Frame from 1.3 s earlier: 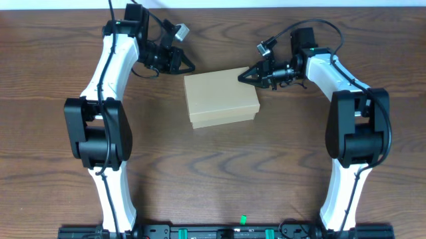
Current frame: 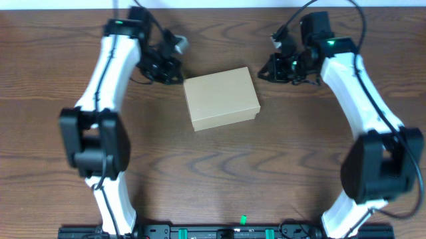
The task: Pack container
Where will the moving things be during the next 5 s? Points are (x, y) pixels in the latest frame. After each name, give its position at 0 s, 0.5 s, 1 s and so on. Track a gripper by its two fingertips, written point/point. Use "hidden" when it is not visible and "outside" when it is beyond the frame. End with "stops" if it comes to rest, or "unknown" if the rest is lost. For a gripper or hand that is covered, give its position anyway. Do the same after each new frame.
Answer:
robot's left gripper: (181, 80)/(182, 80) (163, 85)/(163, 85) (168, 92)/(168, 92) (147, 66)/(148, 66) (130, 57)/(158, 67) (112, 73)/(144, 80) (96, 74)/(139, 77) (108, 132)/(144, 131) (114, 146)/(147, 144) stops
robot's right gripper: (260, 75)/(260, 75) (263, 109)/(263, 109) (250, 109)/(250, 109) (269, 72)/(270, 72) (268, 61)/(305, 60) stops

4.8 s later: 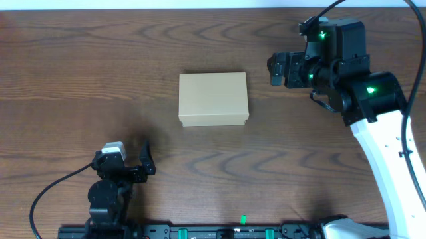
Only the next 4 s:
robot's right gripper: (268, 62)/(305, 60) (268, 62)/(306, 61) (310, 46)/(357, 47) (323, 154)/(369, 144) (298, 148)/(337, 136) (290, 145)/(325, 134) stops

